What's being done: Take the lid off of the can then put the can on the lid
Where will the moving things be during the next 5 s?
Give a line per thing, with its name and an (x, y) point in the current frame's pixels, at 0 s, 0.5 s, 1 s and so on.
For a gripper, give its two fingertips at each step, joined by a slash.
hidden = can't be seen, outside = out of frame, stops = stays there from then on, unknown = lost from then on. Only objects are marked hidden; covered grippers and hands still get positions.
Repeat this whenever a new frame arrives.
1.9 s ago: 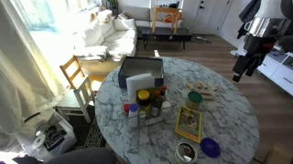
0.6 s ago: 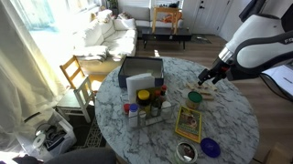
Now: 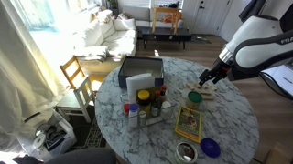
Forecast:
green plastic lid: (195, 97) (195, 97) (195, 97) (195, 97) (195, 97) (197, 95) (205, 94) (211, 99) (211, 109) stops
gripper: (213, 83)/(201, 85) (211, 88)/(201, 92) (209, 92)/(198, 95) (205, 94)/(198, 95) (201, 96)/(200, 96) (202, 95)/(202, 95) (212, 88)/(212, 88) (216, 98)/(216, 98) (216, 104)/(215, 104) (214, 98)/(208, 102) (212, 98)/(199, 99)

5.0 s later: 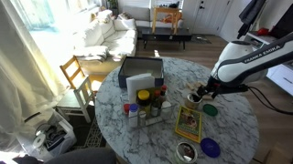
small tan can: (193, 101) (193, 101) (193, 101) (193, 102) (194, 98) (200, 95) (206, 99) (209, 102) (211, 105) (212, 106) (213, 107)
gripper: (212, 98)/(199, 99) (207, 99)/(198, 99) (205, 101)/(196, 100) (203, 101)/(197, 100) (201, 97)/(199, 96) (208, 91)/(207, 91) (214, 97)/(213, 97) (216, 99)/(215, 100) (218, 100)/(217, 100) stops

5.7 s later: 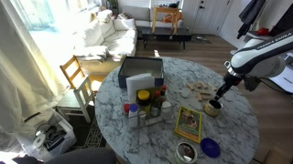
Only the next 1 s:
gripper: (219, 97)/(216, 100) (224, 82)/(219, 88) (234, 81)/(227, 86)

